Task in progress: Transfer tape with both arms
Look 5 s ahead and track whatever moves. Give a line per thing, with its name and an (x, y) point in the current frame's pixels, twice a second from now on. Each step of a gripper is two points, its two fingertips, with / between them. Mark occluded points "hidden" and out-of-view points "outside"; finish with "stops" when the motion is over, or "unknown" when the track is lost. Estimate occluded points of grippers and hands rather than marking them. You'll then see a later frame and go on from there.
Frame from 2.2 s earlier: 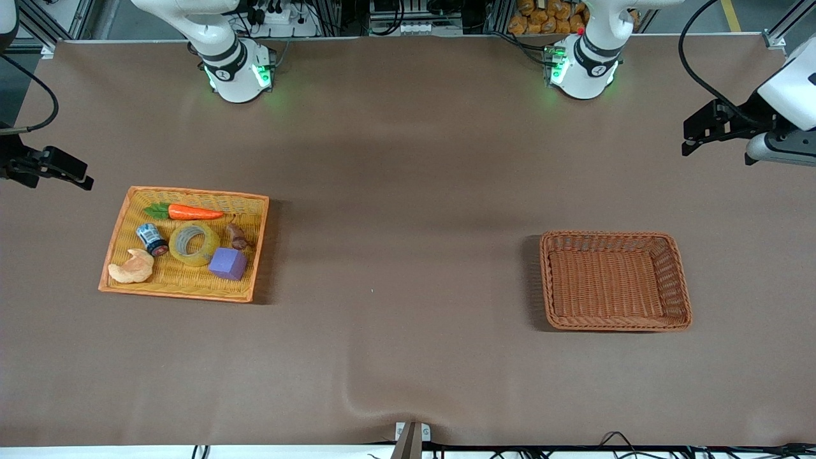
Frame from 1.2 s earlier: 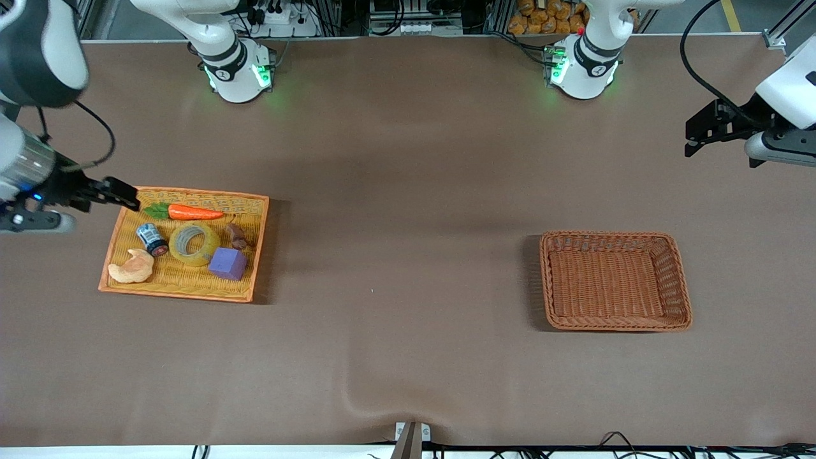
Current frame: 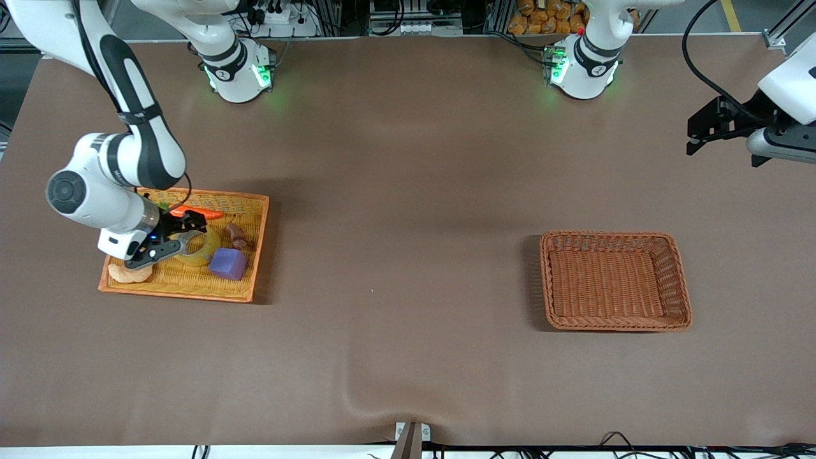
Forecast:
yellow tape roll: (194, 244) (194, 244) (192, 245) (190, 246) (170, 245) (268, 240) (358, 240) (406, 238) stops
robot's left gripper: (690, 151)/(750, 162) (692, 152)/(752, 161) (693, 152)/(753, 162) (690, 152)/(750, 162) (684, 149)/(742, 159) (678, 150)/(734, 161) (679, 150)/(734, 161) (677, 153)/(732, 164) (673, 162)/(726, 172) (672, 176)/(720, 186) (666, 216)/(707, 220)
robot's right gripper: (169, 242)/(201, 229) (185, 240)/(214, 228) (199, 239)/(210, 234) (197, 239)/(205, 235) (171, 231)/(180, 227) (324, 216)/(334, 212) (401, 233)/(409, 231) (418, 234)/(427, 232) (394, 242)/(426, 237) (290, 247)/(333, 248) (124, 230)/(173, 225)

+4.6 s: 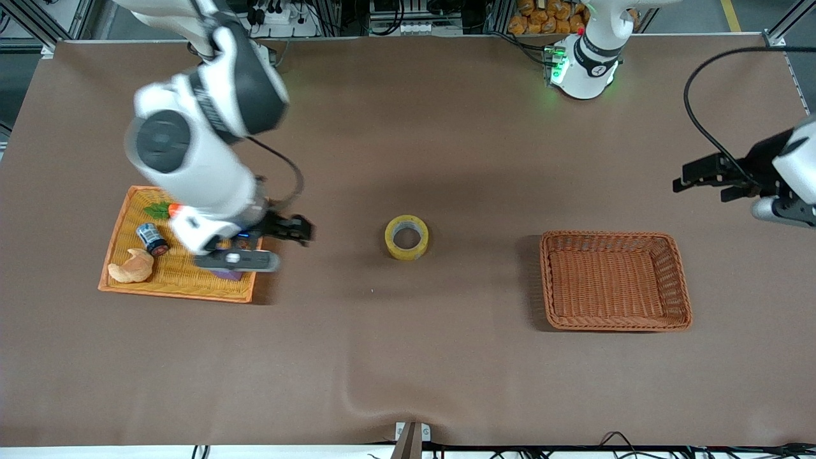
yellow tape roll: (407, 237) (407, 237) (407, 237) (407, 237) (407, 237) (407, 237) (407, 237) (409, 238) (411, 245) (426, 255) (493, 278)
robot's left gripper: (676, 187)/(720, 196) (641, 235)/(682, 237) (528, 233)/(569, 235) (466, 233)/(503, 233) (427, 238)/(461, 235) (417, 231)/(450, 227) (413, 239)/(445, 233) (418, 242)/(438, 238) (425, 244)/(432, 243) (436, 247)/(445, 245) (510, 274)/(519, 270)
robot's right gripper: (260, 242)/(305, 243) (94, 224)/(144, 219) (51, 182)/(101, 180) (41, 166)/(91, 164) (40, 163)/(90, 162) (37, 159)/(87, 158) (33, 158)/(83, 157) (33, 157)/(82, 157) (27, 157)/(78, 157) stops

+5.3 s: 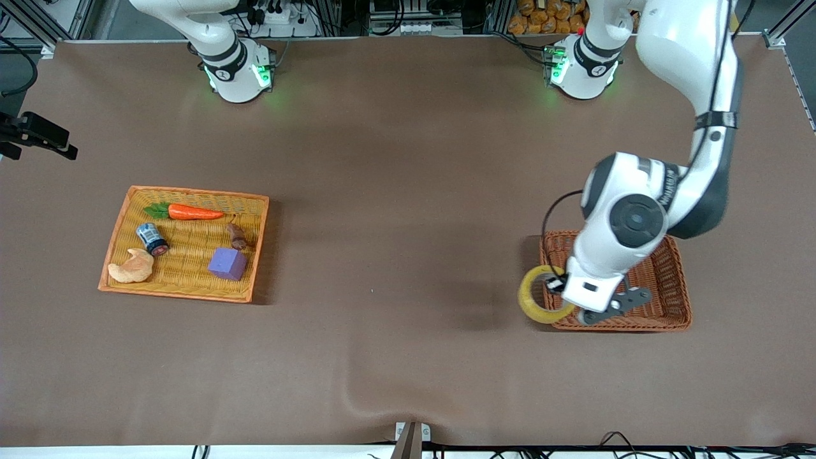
yellow tape roll: (546, 295) (588, 293) (618, 287) (624, 280) (620, 278) (613, 278) stops
robot's left gripper: (561, 289)/(569, 285) (608, 290)/(617, 286) (651, 285)/(660, 282) (638, 278)/(646, 276) (634, 275)/(642, 273) (624, 277)/(643, 273) (629, 288)/(668, 281) (635, 263)/(678, 257) (646, 228)/(695, 227) (645, 196)/(696, 198) (651, 181)/(704, 183)

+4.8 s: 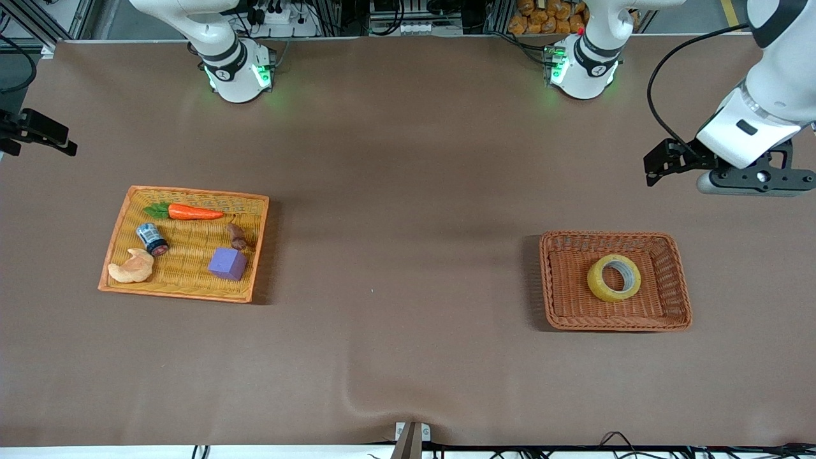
robot's left gripper: (651, 183)/(704, 185) (659, 182)/(710, 182) (667, 169)/(721, 174) (665, 161)/(719, 166) (669, 159)/(724, 163) (682, 158)/(739, 161) (678, 158)/(735, 162) (675, 158)/(733, 163) stops

